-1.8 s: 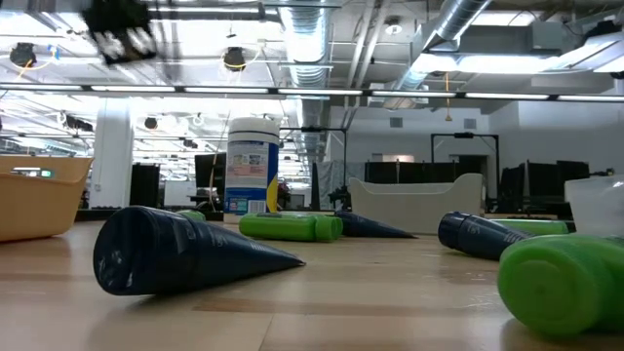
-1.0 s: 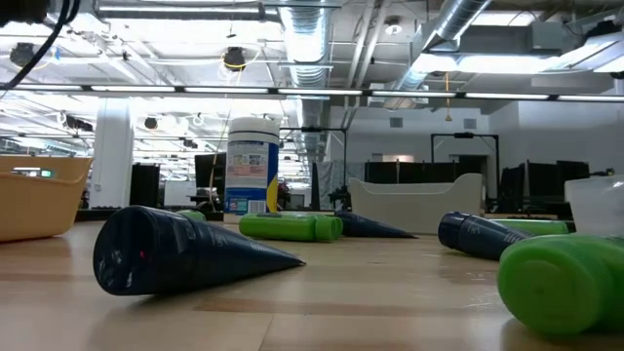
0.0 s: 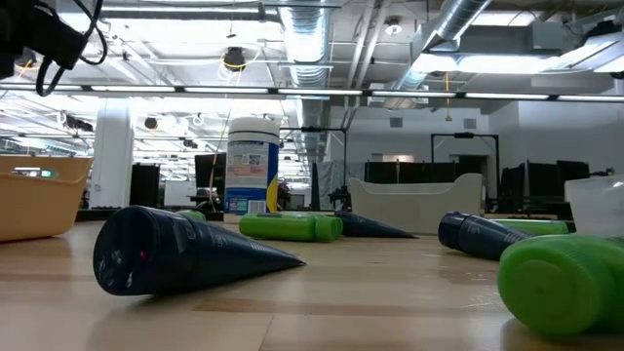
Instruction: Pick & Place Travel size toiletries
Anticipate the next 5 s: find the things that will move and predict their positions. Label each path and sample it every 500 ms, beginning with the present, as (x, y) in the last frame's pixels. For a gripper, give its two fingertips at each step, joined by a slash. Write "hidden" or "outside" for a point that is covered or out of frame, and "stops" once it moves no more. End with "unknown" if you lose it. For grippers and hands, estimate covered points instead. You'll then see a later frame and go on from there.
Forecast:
robot's left gripper: outside (21, 74)/(21, 74) (159, 22)/(159, 22) (214, 38)/(217, 32) (261, 44)/(271, 20) (299, 46)/(310, 22) (310, 58)/(322, 34) (301, 5)/outside (322, 12)/(322, 11) (301, 106)/(301, 106) (275, 147)/(275, 147)
robot's right gripper: outside outside outside outside outside outside outside/(547, 6) (601, 24)/(576, 49) (597, 29)/(580, 47) stops

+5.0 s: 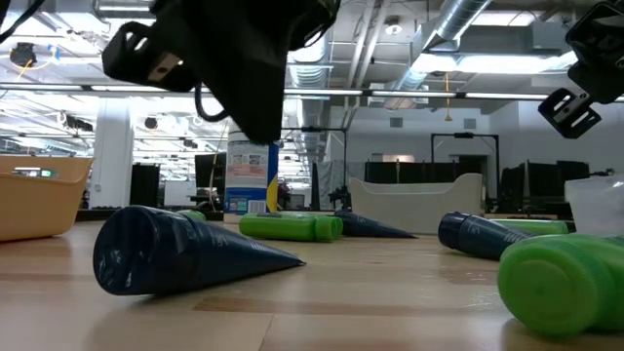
dark blue tube: (190, 252) (190, 252) (190, 252) (190, 252) (188, 251) (185, 250) (127, 166) (68, 82) (19, 36) (10, 129) (12, 158)
robot's left gripper: (275, 147)/(275, 147) (244, 142)/(295, 98) (226, 188)/(291, 155) (192, 220)/(255, 197) (135, 311)/(200, 315) (140, 314)/(176, 317) (238, 164)/(268, 150) (112, 1)/outside outside outside outside

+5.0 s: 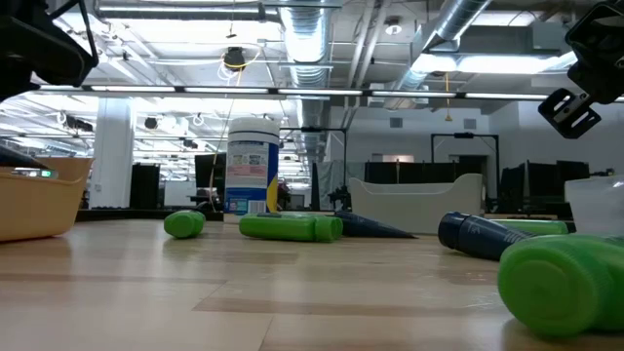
dark blue tube: (370, 225) (370, 225) (370, 225) (370, 225) (370, 225) (370, 225) (370, 225) (370, 225) (370, 225) (368, 224) (371, 161)
robot's left gripper: outside outside (236, 71)/(266, 28) (331, 76)/(351, 42) (365, 144)/(390, 126) (341, 182)/(360, 178) (338, 221)/(354, 223) (339, 224)/(350, 225) (342, 224)/(348, 225) (342, 224)/(349, 223) (350, 164)/(358, 160)

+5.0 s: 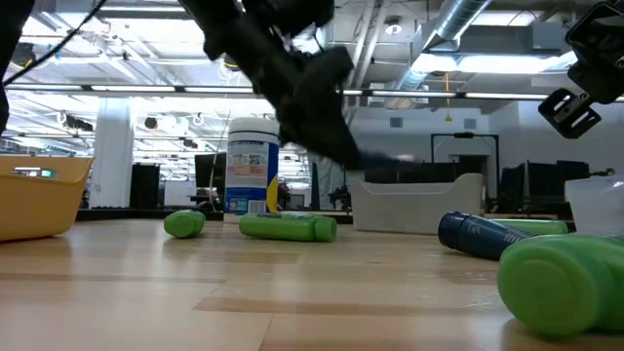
dark blue tube: (371, 161) (300, 75) (138, 69) (9, 64) hidden hidden hidden hidden hidden hidden hidden
robot's left gripper: (350, 164)/(358, 160) (271, 78)/(275, 65) (91, 32)/(98, 11) outside outside outside (32, 11)/outside outside outside outside outside
robot's right gripper: (597, 31)/(580, 49) (597, 31)/(579, 49) (597, 31)/(580, 49) (597, 32)/(579, 49) (597, 32)/(579, 49) (597, 32)/(579, 49) (597, 32)/(579, 49) (596, 14)/(577, 31) outside outside outside/(514, 13)

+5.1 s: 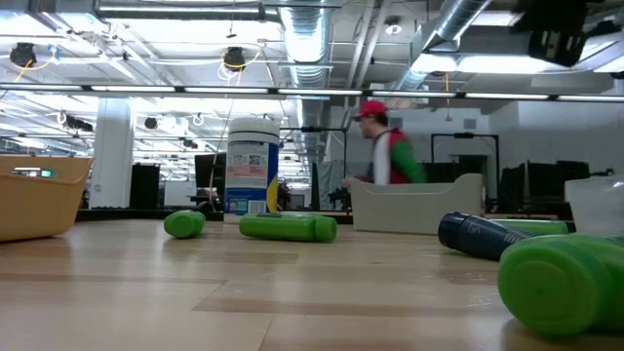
dark blue tube: (497, 239) (497, 239) (497, 239) (497, 237) (494, 240) (493, 241) (495, 241) (500, 241) (487, 203) (394, 6) hidden
robot's right gripper: (512, 16)/(511, 31) (552, 136)/(548, 142) (574, 219)/(562, 214) (555, 281)/(553, 263) (521, 245)/(525, 237) (447, 229)/(472, 226) (468, 258)/(492, 252) (467, 258)/(485, 254) (448, 216)/(456, 219) outside outside

